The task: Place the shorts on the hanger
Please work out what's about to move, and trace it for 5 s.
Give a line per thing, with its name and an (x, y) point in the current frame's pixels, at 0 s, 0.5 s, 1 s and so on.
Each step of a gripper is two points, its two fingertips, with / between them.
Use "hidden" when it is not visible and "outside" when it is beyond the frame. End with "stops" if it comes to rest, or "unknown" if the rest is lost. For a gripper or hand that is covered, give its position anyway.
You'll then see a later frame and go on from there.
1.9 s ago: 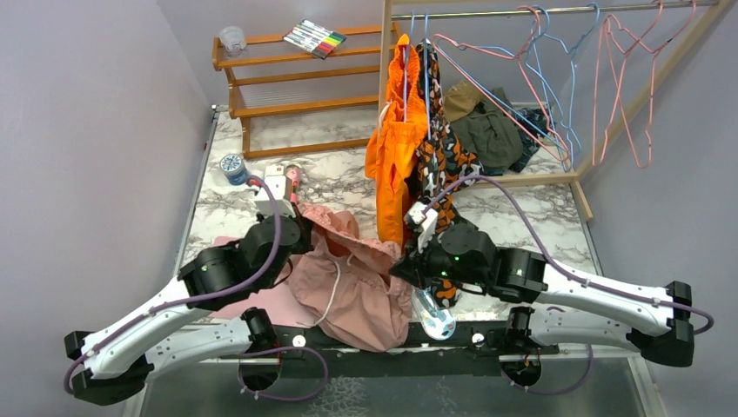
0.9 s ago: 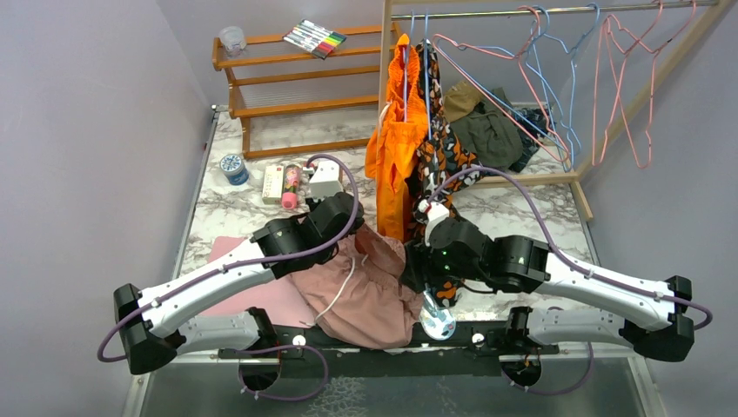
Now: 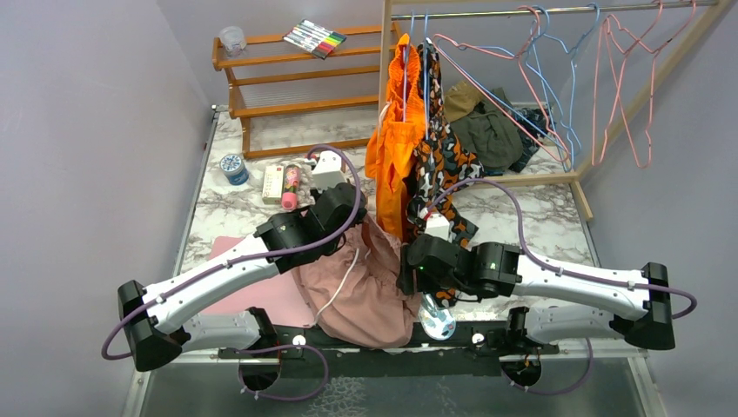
pink drawstring shorts: (357, 283) (357, 282) (357, 283) (356, 277) (354, 276) (354, 276) (353, 271) (349, 244) (347, 209) (353, 194) (355, 232)
robot's left gripper: (352, 199)/(352, 199) (359, 200)/(359, 200) (360, 200)/(360, 200) (341, 200)/(341, 200) (336, 207)/(336, 207) (335, 211)/(335, 211) (335, 210)/(335, 210) (291, 190)/(291, 190) (270, 174)/(270, 174) (251, 134)/(251, 134) (210, 124)/(210, 124)
robot's right gripper: (399, 282)/(422, 278) (402, 282)/(425, 278) (397, 282)/(420, 278) (419, 278)/(432, 276) (415, 271)/(425, 269) (411, 271)/(419, 269) (406, 267)/(406, 267) (440, 222)/(440, 222) (453, 174)/(453, 174) (543, 146)/(543, 146) (500, 158)/(500, 158)

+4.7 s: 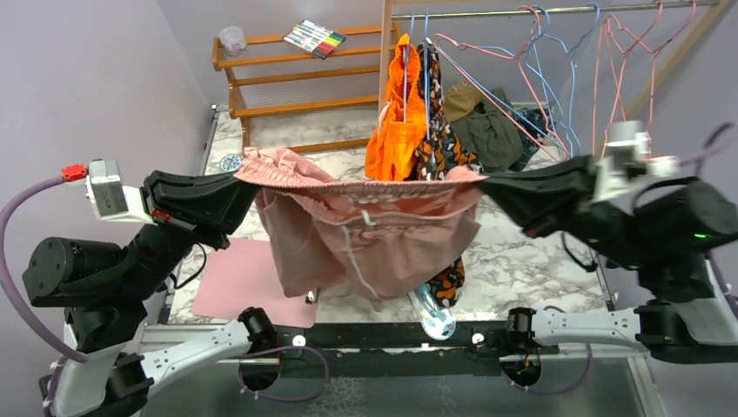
pink drawstring shorts: (360, 226) (352, 235) (352, 240) (361, 257) (370, 251) (373, 277) (375, 284) (373, 285) (374, 283) stops
robot's left gripper: (263, 166)/(263, 166) (266, 150)/(266, 150) (293, 153)/(293, 153) (325, 227)/(325, 227) (304, 183)/(304, 183) (330, 242)/(330, 242) (340, 252)/(340, 252) (341, 223)/(341, 223) (347, 246)/(347, 246) (349, 251)/(349, 251) (347, 253)/(349, 253)
robot's right gripper: (477, 174)/(477, 174) (501, 176)/(501, 176) (426, 196)/(426, 196) (441, 244)/(441, 244) (460, 218)/(460, 218) (434, 255)/(434, 255) (430, 267)/(430, 267) (438, 258)/(438, 258) (444, 269)/(444, 269) (435, 274)/(437, 273) (425, 271)/(439, 262)

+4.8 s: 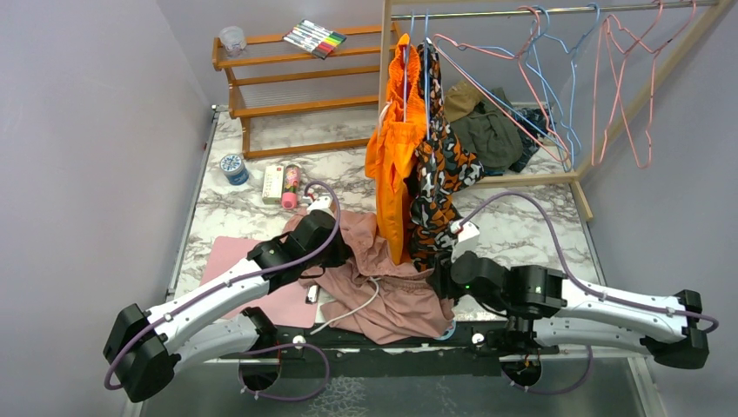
robot's left gripper: (349, 252)/(350, 252) (346, 253)/(348, 253) (346, 251)/(348, 251) (351, 242)/(353, 242) (353, 237)/(354, 238) stops
robot's right gripper: (428, 277)/(441, 272) (425, 226)/(442, 211) (403, 101)/(431, 91) (475, 73)/(502, 72) (500, 104)/(532, 107) (507, 95)/(542, 101) (513, 99)/(547, 106) (520, 102)/(555, 110) (502, 110)/(527, 113) (498, 112)/(514, 114) (500, 100)/(515, 102)

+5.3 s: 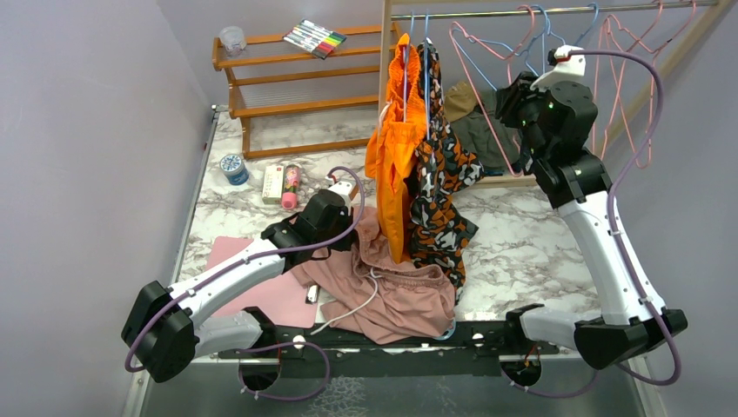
pink wire hanger: (497, 83) (499, 84) (497, 84) (494, 82) (496, 76) (496, 80) (505, 112) (520, 158) (515, 174) (437, 162) (366, 169)
robot's left gripper: (353, 236)/(355, 236) (353, 236)/(355, 236) (353, 236)/(355, 236) (353, 236)/(355, 237) (353, 236)/(355, 236) (353, 236)/(354, 236) (352, 236)/(355, 237) (345, 234)/(361, 239) (322, 217)/(356, 224) (261, 199)/(300, 203) (234, 193)/(274, 209)
robot's right gripper: (501, 91)/(512, 93) (497, 83)/(509, 85) (502, 78)/(502, 78) (500, 75)/(500, 75) (500, 72)/(500, 72) (500, 74)/(500, 74) (506, 105)/(506, 105) (524, 151)/(524, 151) (521, 174)/(521, 174) (449, 150)/(449, 150) (379, 158)/(379, 158)

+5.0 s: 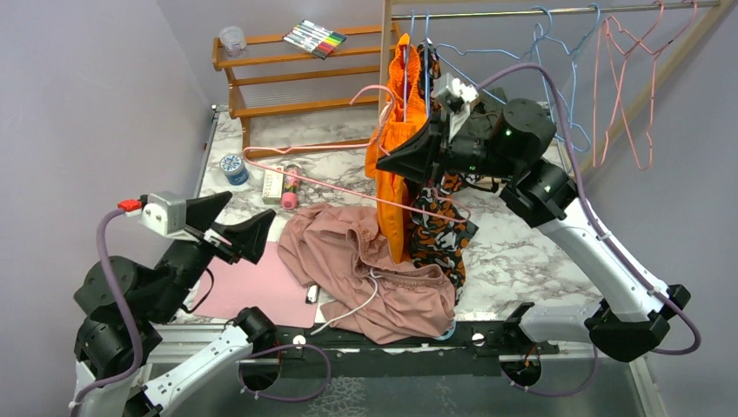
pink wire hanger: (361, 169) (394, 225) (398, 247) (394, 258) (387, 258) (381, 256) (379, 256) (378, 259) stops
robot's left gripper: (234, 192)/(274, 209) (287, 182)/(317, 224) (340, 211)/(356, 253) (363, 219)/(370, 259) (380, 230)/(381, 260) (384, 242)/(383, 256) (385, 252)/(385, 252) (383, 257)/(383, 257) stops
robot's right gripper: (378, 160)/(378, 160) (410, 220)/(410, 220) (423, 248)/(423, 248) (421, 256)/(421, 256) (417, 256)/(417, 256) (415, 255)/(415, 255) (415, 257)/(415, 257) (417, 267)/(418, 229) (407, 260)/(408, 228) (403, 263)/(402, 238) (403, 254)/(402, 244)

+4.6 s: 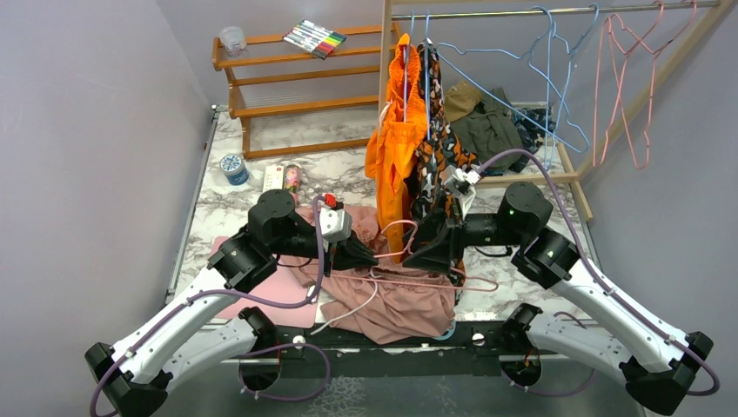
pink wire hanger: (375, 263) (376, 261) (377, 260) (379, 259) (392, 261) (423, 268) (439, 270) (444, 270) (444, 270) (441, 270) (428, 272)
robot's left gripper: (380, 261)/(380, 261) (381, 260)/(381, 260) (383, 259)/(383, 259) (384, 257)/(384, 257) (385, 253)/(384, 259) (334, 214)/(357, 245) (313, 220)/(346, 234) (322, 224)/(346, 235) (338, 227)/(353, 234) (348, 234)/(348, 234) (338, 224)/(338, 224)
robot's right gripper: (403, 261)/(402, 240) (403, 254)/(402, 244) (402, 255)/(401, 245) (401, 253)/(401, 247) (400, 249)/(400, 249) (430, 247)/(430, 246) (435, 251)/(435, 251) (438, 250)/(438, 250) (438, 250)/(438, 250) (435, 251)/(436, 251) (420, 248)/(420, 248)

